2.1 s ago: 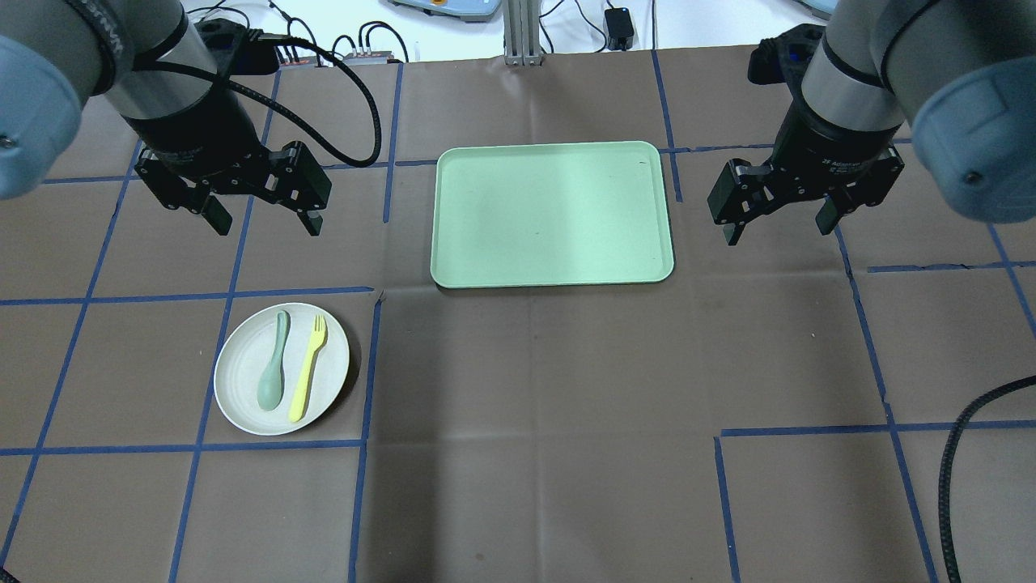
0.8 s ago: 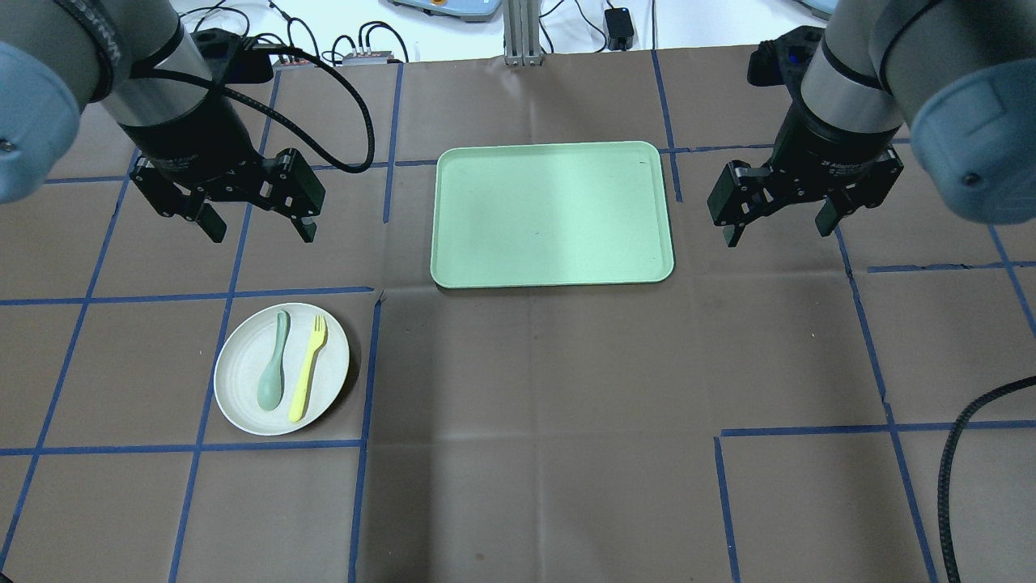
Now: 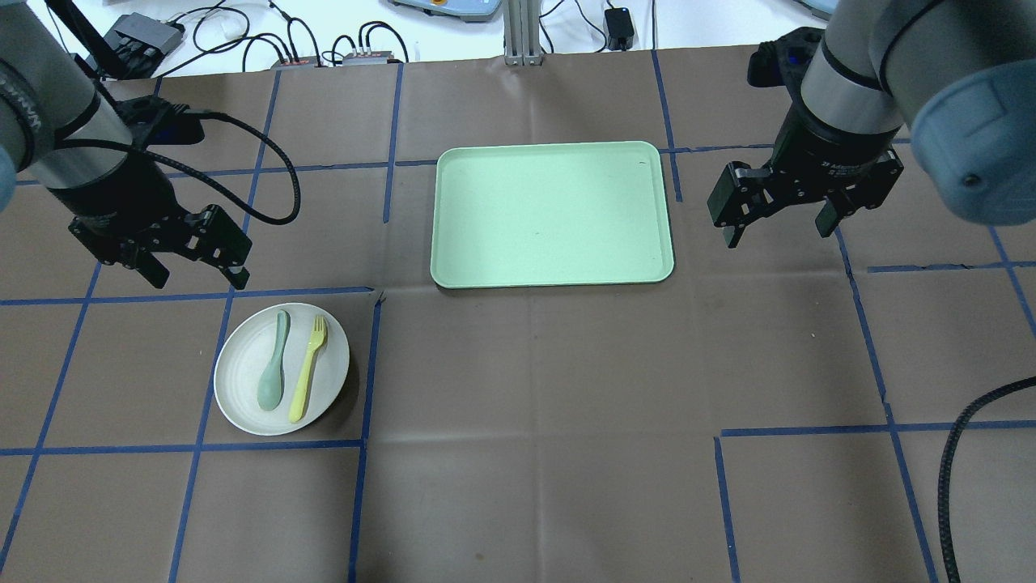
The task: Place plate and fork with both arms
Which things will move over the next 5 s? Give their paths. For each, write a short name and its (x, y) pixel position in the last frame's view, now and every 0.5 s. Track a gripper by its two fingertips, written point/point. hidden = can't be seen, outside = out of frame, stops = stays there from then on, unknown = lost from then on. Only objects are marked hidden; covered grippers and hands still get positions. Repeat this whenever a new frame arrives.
white round plate: (282, 369) (282, 369) (282, 369) (282, 369) (282, 369) (281, 369) (285, 355) (303, 325) (380, 254) (465, 204) (515, 190)
yellow plastic fork: (308, 368) (308, 368) (308, 368) (308, 368) (308, 368) (307, 367) (311, 353) (327, 321) (401, 251) (482, 201) (530, 189)
pale green spoon: (274, 361) (274, 361) (274, 361) (274, 361) (274, 361) (272, 361) (277, 349) (296, 322) (371, 253) (453, 204) (502, 192)
robot's left gripper: (170, 280)/(245, 281) (128, 331)/(191, 333) (164, 352)/(217, 350) (195, 351)/(240, 347) (202, 359)/(240, 355) (218, 363)/(231, 360) (227, 361)/(230, 361) (243, 338)/(245, 337) (313, 267)/(315, 266) (403, 214)/(405, 213) (461, 199)/(463, 199)

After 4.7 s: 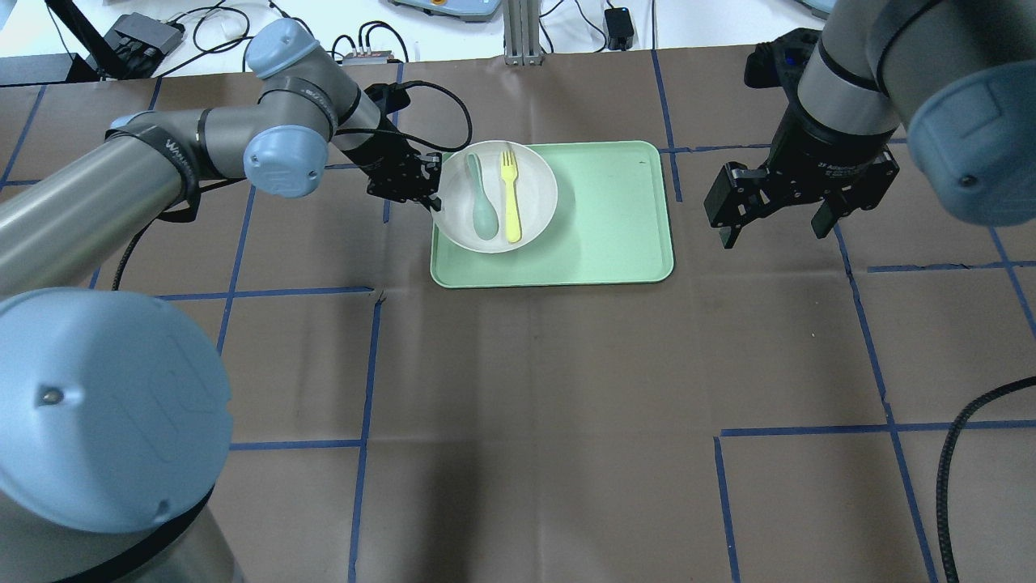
white round plate: (494, 196) (532, 186) (541, 195) (546, 204) stops
yellow plastic fork: (510, 194) (545, 184) (555, 194) (560, 204) stops
pale green spoon: (481, 198) (517, 187) (527, 197) (533, 206) stops
robot's left gripper: (433, 205)/(435, 205) (473, 193)/(475, 193) (485, 199)/(487, 198) (478, 209)/(492, 206) (404, 189)/(459, 180) (291, 199)/(371, 195) (253, 209)/(338, 211) (260, 227)/(343, 229) stops
robot's right gripper: (729, 240)/(813, 231) (729, 240)/(813, 231) (730, 240)/(814, 231) (729, 240)/(813, 231) (729, 239)/(813, 230) (727, 235)/(811, 226) (712, 215)/(796, 213) (645, 167)/(721, 168) (577, 155)/(644, 156) (561, 167)/(620, 169) (550, 185)/(603, 185)

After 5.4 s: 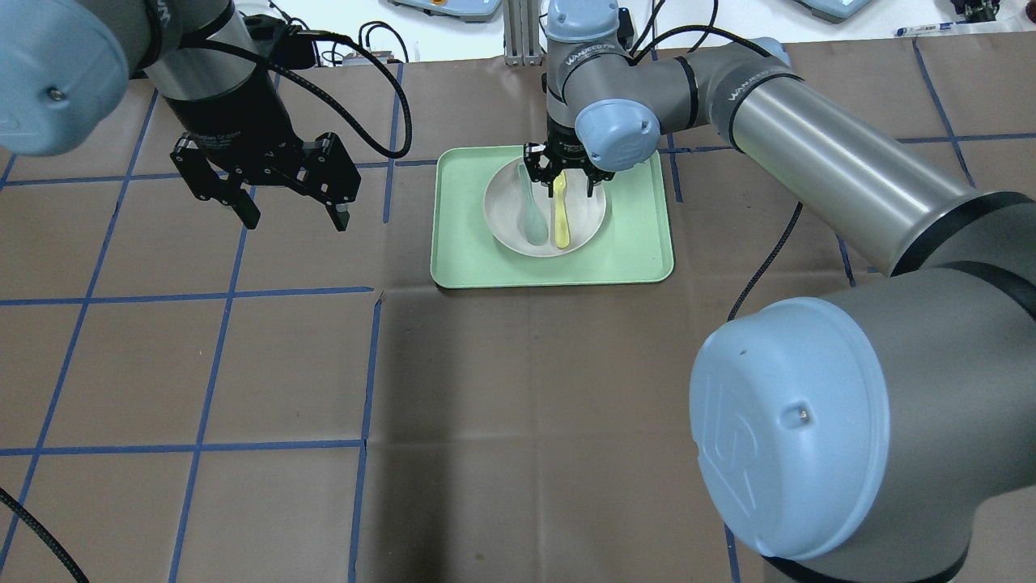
yellow plastic fork: (560, 204) (560, 204) (560, 204) (560, 204) (560, 204) (561, 205) (561, 205) (558, 197) (586, 192) (615, 196) (641, 202)
robot's right gripper: (556, 191)/(591, 191) (554, 199)/(585, 198) (551, 206)/(581, 206) (552, 209)/(581, 209) (552, 210)/(581, 210) (557, 211)/(576, 211) (560, 209)/(570, 209) (556, 195)/(566, 196) (572, 192)/(582, 192) (638, 197)/(648, 197) (638, 207)/(648, 207)

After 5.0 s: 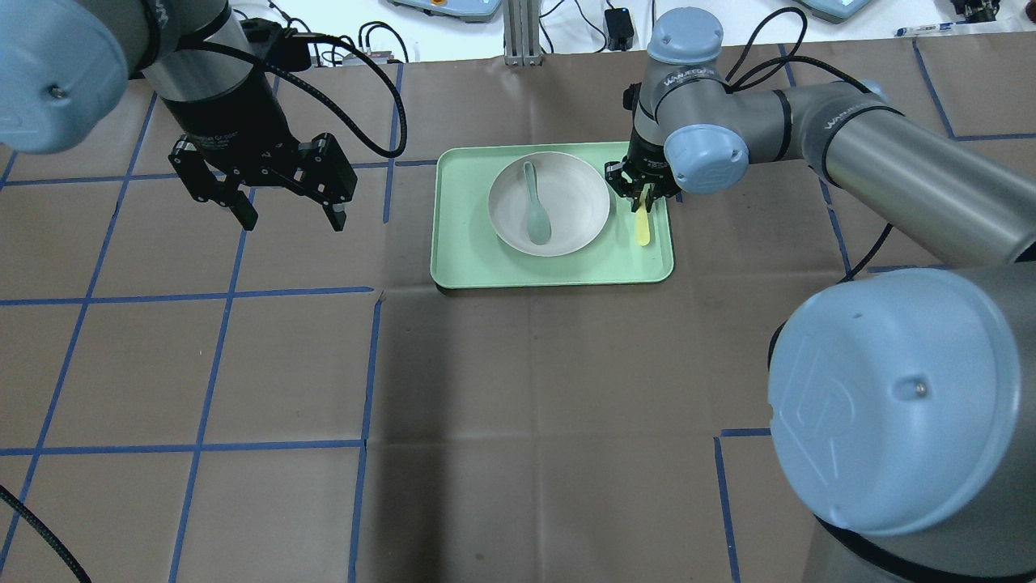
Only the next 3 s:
robot's right gripper: (638, 206)/(648, 207) (632, 204)/(652, 205) (628, 173)/(687, 174) (675, 167)/(747, 166) (713, 208)/(793, 207) (719, 234)/(800, 232) (724, 234)/(807, 231)

